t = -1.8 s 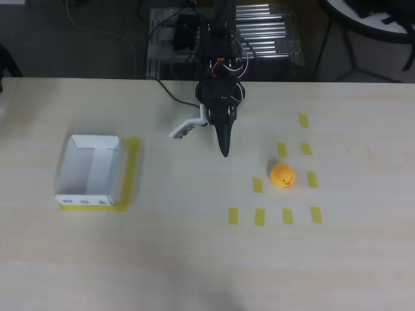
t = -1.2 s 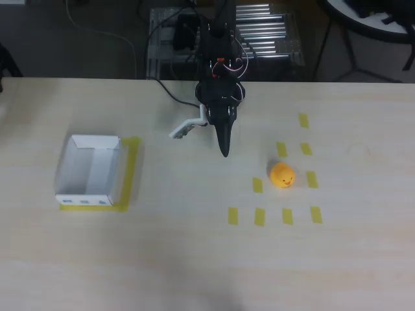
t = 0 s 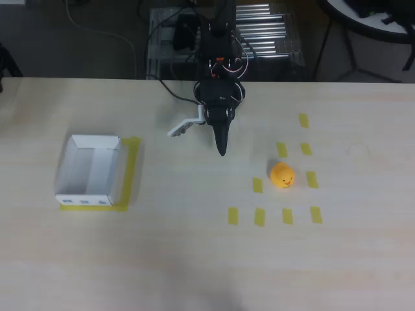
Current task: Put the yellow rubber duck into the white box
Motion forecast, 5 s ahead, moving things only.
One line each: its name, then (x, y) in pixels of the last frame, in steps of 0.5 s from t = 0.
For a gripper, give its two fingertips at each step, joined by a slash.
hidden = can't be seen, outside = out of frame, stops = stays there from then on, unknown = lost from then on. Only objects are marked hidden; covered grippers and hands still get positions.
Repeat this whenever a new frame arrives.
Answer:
yellow rubber duck: (282, 175) (282, 175) (282, 175) (282, 175) (282, 175) (282, 175) (282, 175) (282, 175) (283, 175) (270, 181) (228, 152)
gripper: (223, 156)/(223, 156) (227, 140)/(227, 140) (239, 129)/(239, 129) (238, 128)/(242, 130) (236, 133)/(275, 156) (251, 148)/(294, 172) (256, 158)/(295, 183) (265, 163)/(301, 186) (267, 165)/(286, 177) (273, 171)/(280, 175) (248, 158)/(252, 162)

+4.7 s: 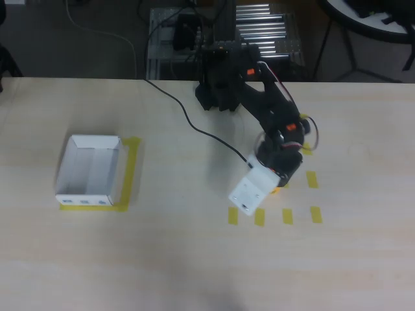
yellow rubber duck: (270, 181) (199, 133) (160, 147) (121, 160) (89, 172) (83, 176) (78, 180) stops
gripper: (269, 177)/(276, 183) (196, 132)/(197, 134) (77, 131)/(71, 132) (69, 155)/(64, 158) (93, 169)/(90, 172) (88, 168)/(79, 177) (89, 162)/(80, 167) (174, 119)/(174, 119) (223, 141)/(223, 141) (223, 153)/(223, 153) (221, 153)/(221, 153)

